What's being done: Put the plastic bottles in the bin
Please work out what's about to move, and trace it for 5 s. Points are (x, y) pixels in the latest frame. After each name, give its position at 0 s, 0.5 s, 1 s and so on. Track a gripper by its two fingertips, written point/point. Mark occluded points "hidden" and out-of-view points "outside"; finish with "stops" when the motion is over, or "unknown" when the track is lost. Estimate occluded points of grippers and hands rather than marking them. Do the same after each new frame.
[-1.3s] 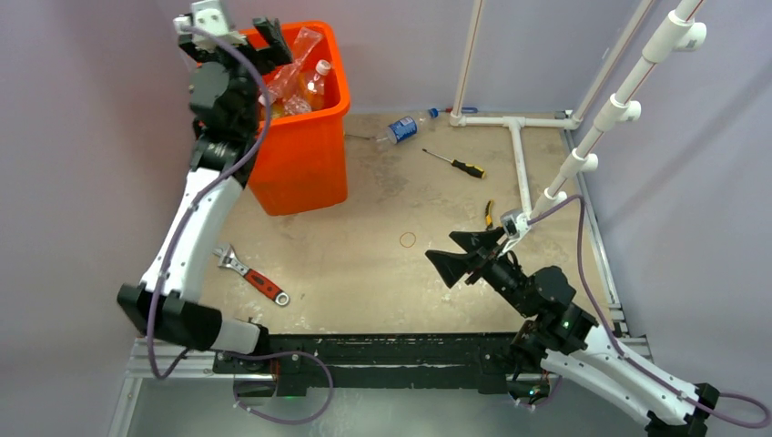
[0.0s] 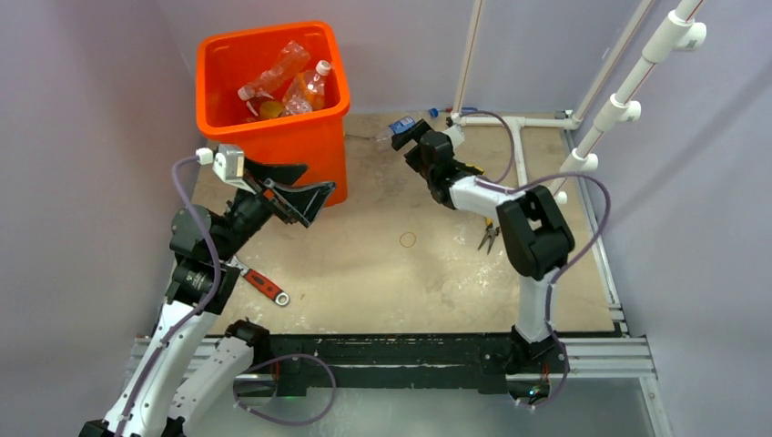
clear plastic bottle with blue label: (405, 128) (405, 128) (407, 129) (406, 130) (405, 131) (408, 134) (413, 139) (413, 149) (404, 165) (395, 180) (386, 171)
robot's left gripper: (307, 164)/(333, 181) (313, 174)/(339, 194) (313, 175)/(340, 194) (311, 175)/(339, 194) (311, 174)/(338, 193) (302, 173)/(330, 191) (287, 130)/(321, 150) (365, 119)/(387, 150) (400, 120)/(407, 159) (409, 134)/(411, 147) (400, 120)/(405, 131)
robot's right gripper: (394, 138)/(414, 157) (382, 131)/(397, 154) (386, 126)/(397, 148) (387, 131)/(395, 148) (390, 141)/(398, 152) (371, 123)/(382, 129) (377, 146)/(394, 143) (410, 198)/(426, 185) (399, 221)/(412, 205) (393, 227)/(406, 210) (391, 237)/(416, 201)

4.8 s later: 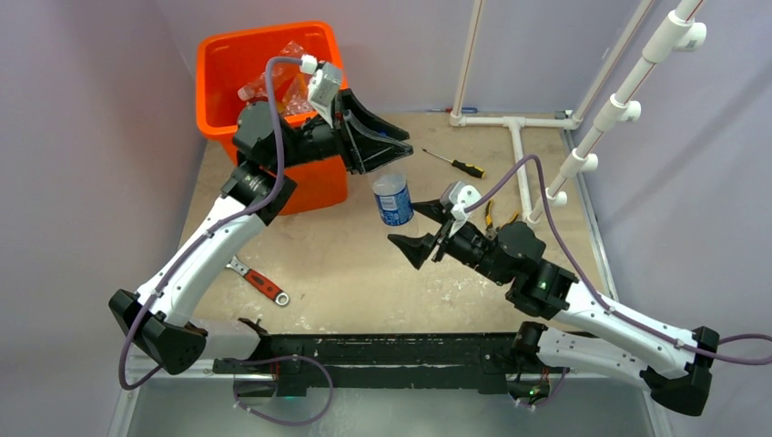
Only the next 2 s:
clear plastic bottle with blue label: (390, 190) (351, 111) (302, 34) hidden hidden
robot's left gripper: (409, 134)/(411, 145) (333, 23)/(348, 33) outside (235, 19)/(282, 16) (231, 28)/(283, 21)
robot's right gripper: (389, 234)/(410, 205) (423, 234)/(447, 195) (412, 242)/(436, 209) (414, 241)/(440, 211) (433, 221)/(464, 201)

